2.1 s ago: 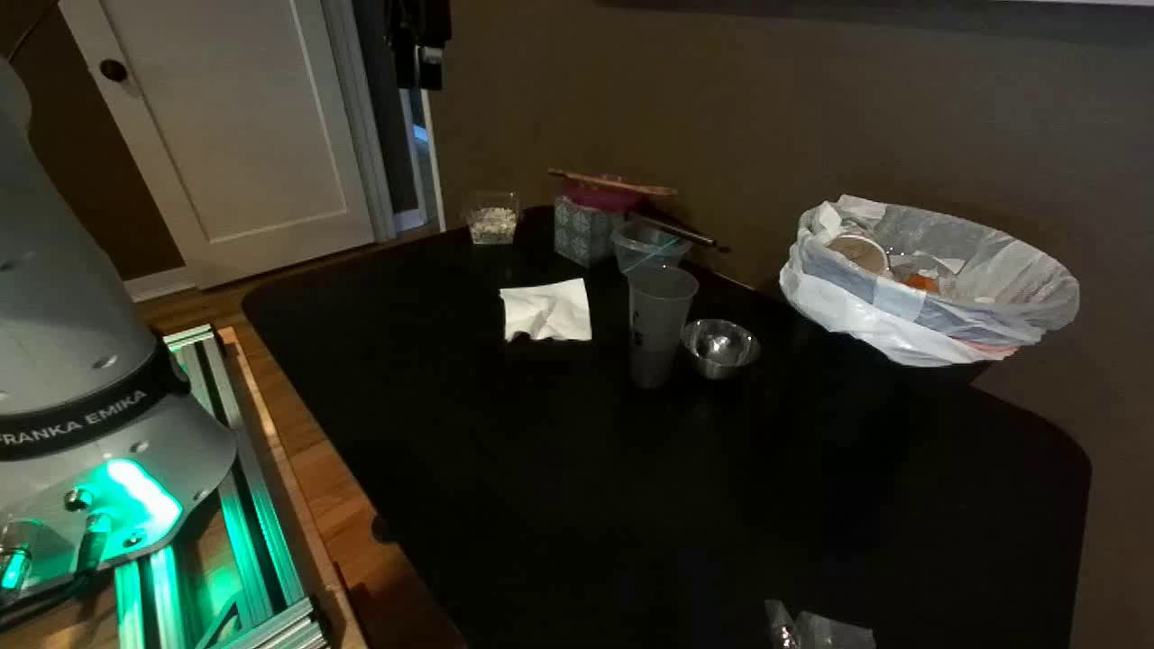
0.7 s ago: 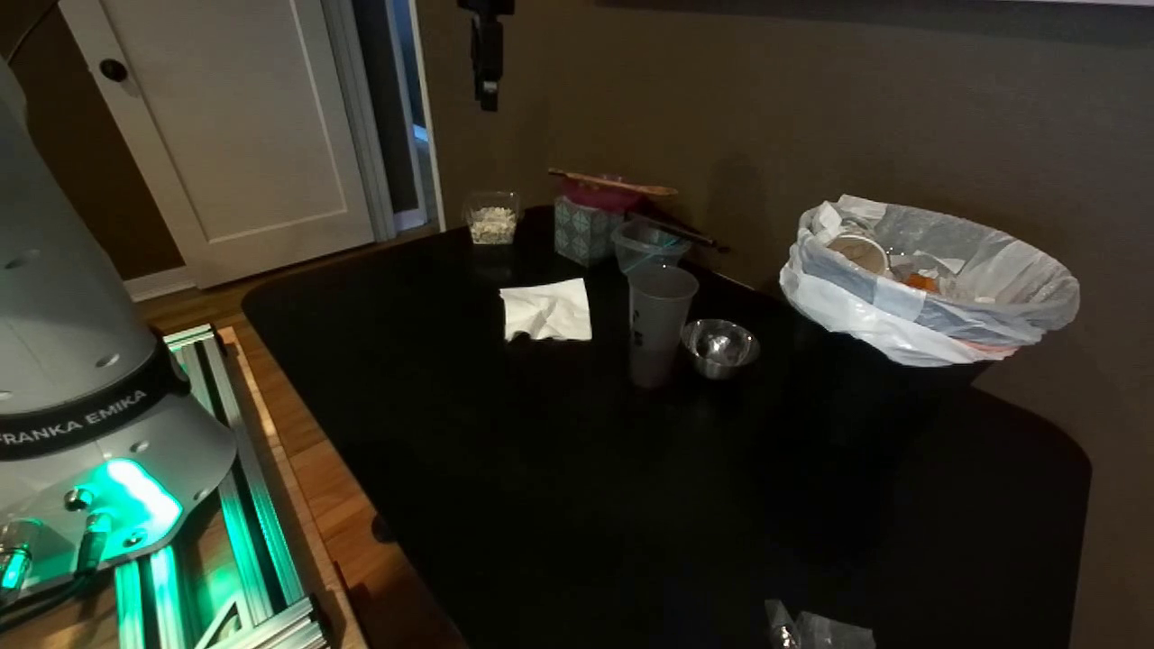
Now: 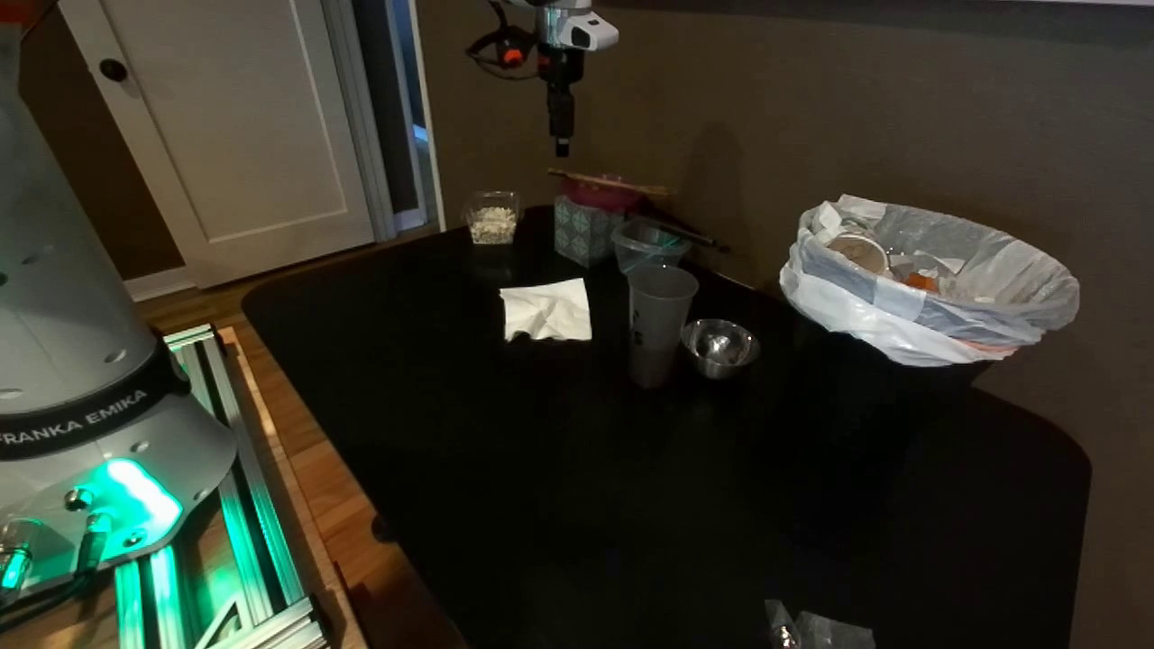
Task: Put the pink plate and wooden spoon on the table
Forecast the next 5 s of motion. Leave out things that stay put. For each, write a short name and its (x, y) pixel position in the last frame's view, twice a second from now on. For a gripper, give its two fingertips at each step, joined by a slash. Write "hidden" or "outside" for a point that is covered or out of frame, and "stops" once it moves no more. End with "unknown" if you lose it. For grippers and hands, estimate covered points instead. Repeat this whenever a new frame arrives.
pink plate: (602, 191) (602, 191) (602, 192) (602, 192) (602, 193) (602, 193) (589, 193) (563, 193) (537, 193) (505, 207) (484, 226)
wooden spoon: (615, 184) (615, 184) (615, 184) (615, 184) (614, 184) (613, 184) (597, 183) (568, 182) (538, 181) (502, 193) (481, 213)
gripper: (564, 156)/(557, 136) (571, 165)/(563, 145) (584, 182)/(579, 159) (591, 208)/(590, 184) (599, 209)/(600, 193) (599, 204)/(600, 200) (599, 203)/(599, 202) (588, 187)/(588, 185) (567, 205)/(566, 203) (535, 228)/(534, 227) (523, 238)/(522, 237)

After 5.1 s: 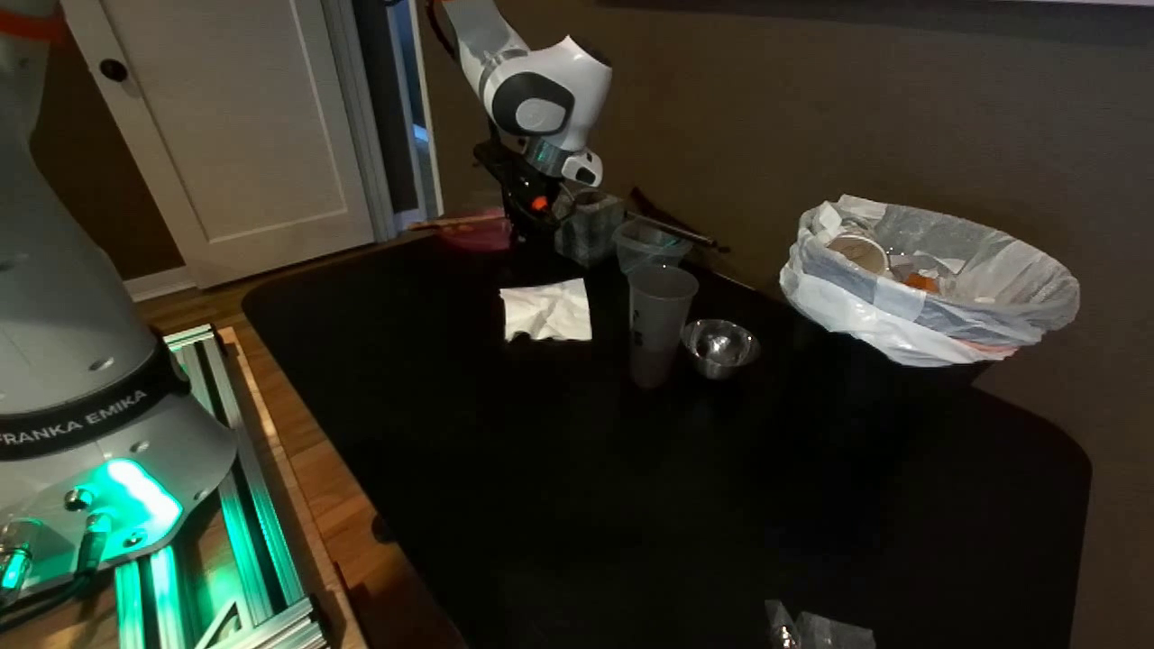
pink plate: (480, 231) (480, 246) (480, 261) stops
wooden spoon: (476, 218) (477, 234) (479, 249) stops
gripper: (515, 247)/(513, 246) (506, 268)/(505, 267) (514, 278)/(513, 277) (533, 279)/(520, 272) (538, 262)/(510, 246) (501, 224)/(470, 214) (493, 228)/(462, 217) (484, 249)/(455, 236) (480, 260)/(462, 252) (485, 262)/(468, 254) (484, 254)/(477, 251)

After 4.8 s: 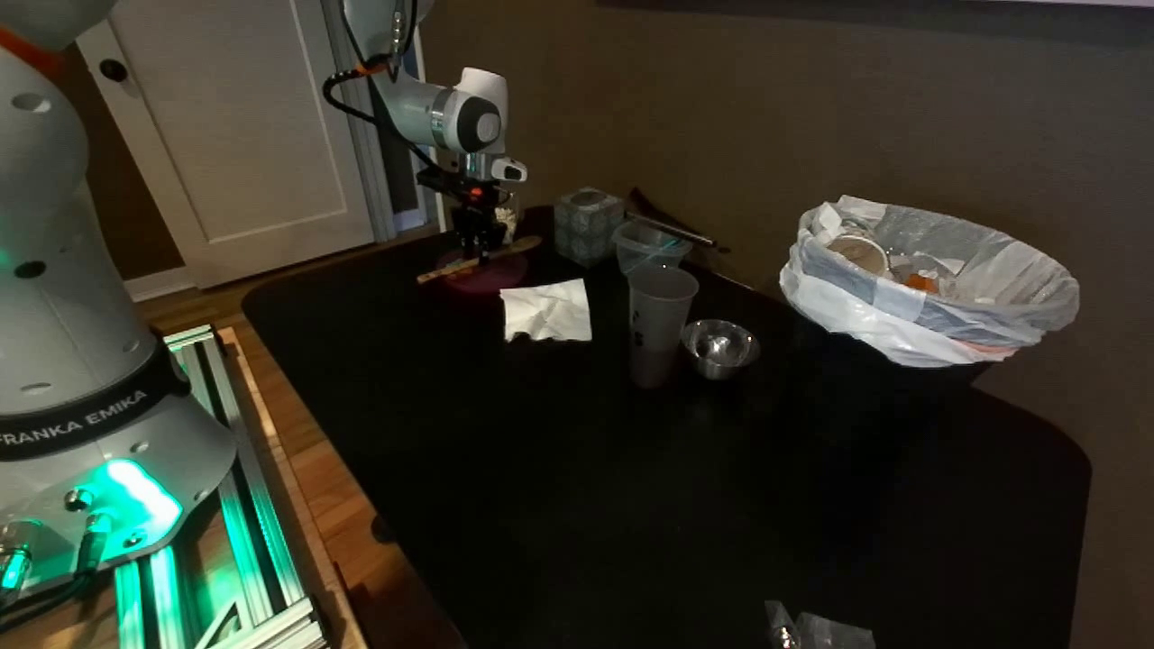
wooden spoon: (481, 258) (480, 258) (480, 258) (480, 258) (480, 258) (482, 253) (474, 245) (456, 250) (449, 258) (474, 277) (509, 335)
gripper: (485, 263)/(471, 257) (486, 229)/(486, 229) (485, 232)/(476, 228) (486, 258)/(462, 247) (485, 268)/(469, 259) (483, 263)/(477, 260) (477, 246)/(471, 243) (446, 269)/(440, 265) (447, 267)/(442, 263) (465, 281)/(462, 275) (489, 341)/(491, 333)

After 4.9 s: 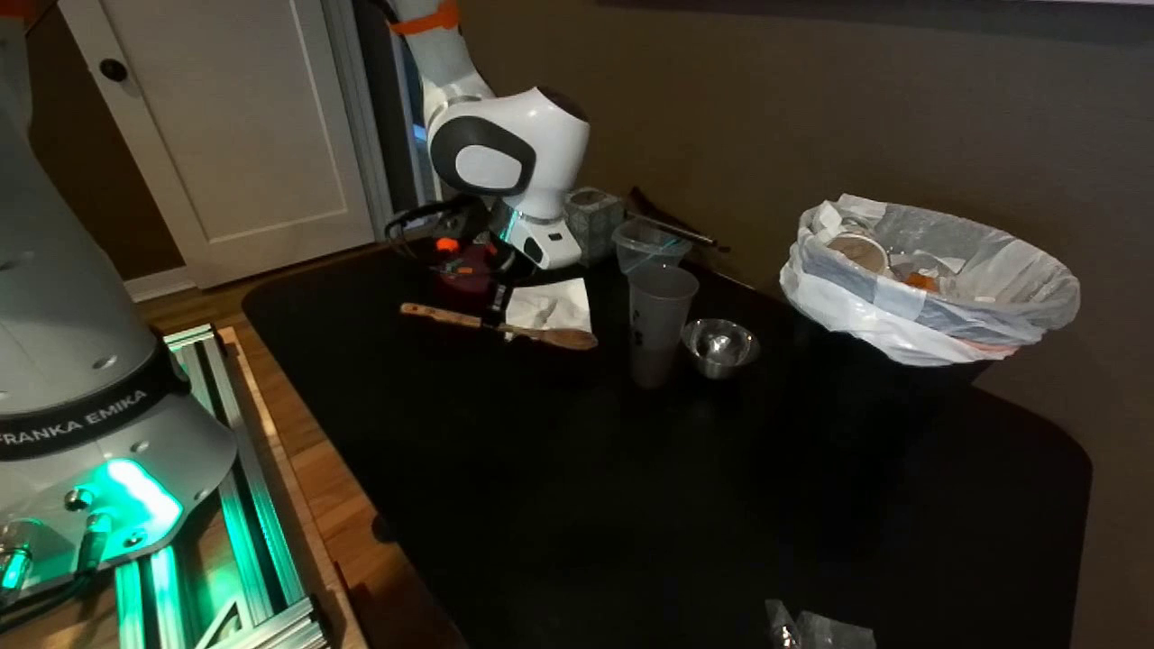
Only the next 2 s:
wooden spoon: (505, 328) (538, 377) (581, 400) (586, 402) (591, 405)
gripper: (485, 333)/(486, 325) (511, 380)/(516, 372) (554, 406)/(557, 397) (577, 408)/(584, 384) (541, 363)/(542, 332)

